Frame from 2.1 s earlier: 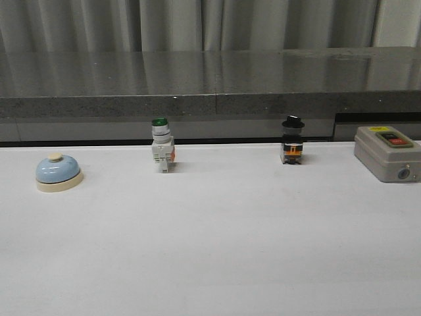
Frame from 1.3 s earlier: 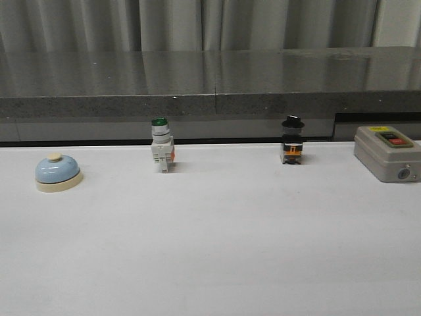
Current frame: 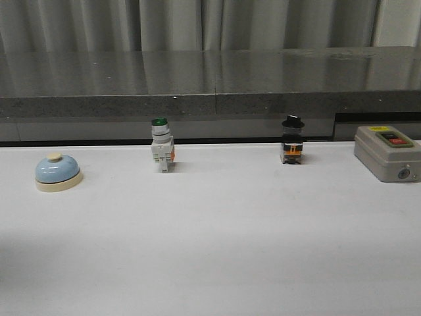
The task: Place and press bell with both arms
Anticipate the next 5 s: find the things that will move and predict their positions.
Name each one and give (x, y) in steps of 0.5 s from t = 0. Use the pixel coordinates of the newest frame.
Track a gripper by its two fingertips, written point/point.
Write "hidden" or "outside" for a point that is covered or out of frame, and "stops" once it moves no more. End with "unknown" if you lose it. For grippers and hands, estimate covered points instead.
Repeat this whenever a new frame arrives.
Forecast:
blue bell with cream base: (59, 173) (59, 173) (59, 173) (59, 173) (59, 173) (118, 123) (207, 181) (207, 210) stops
robot's left gripper: outside outside/(26, 61) (41, 126)/(83, 130) (45, 170)/(85, 176) (49, 174)/(76, 178) (91, 102)/(119, 107) (200, 176)/(228, 189) (199, 204)/(227, 220) (195, 190)/(239, 211) (140, 105)/(188, 112) outside

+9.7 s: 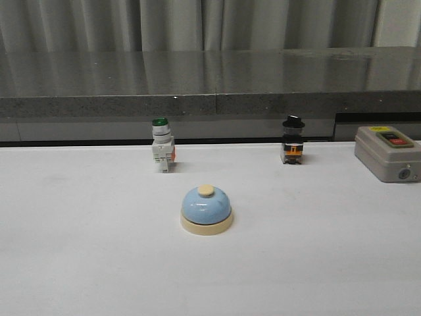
robot's right gripper: outside outside (316, 112)/(316, 112) (219, 150)/(219, 150) (207, 185)/(207, 185) (210, 167)/(210, 167) (323, 77)/(323, 77) outside outside stops

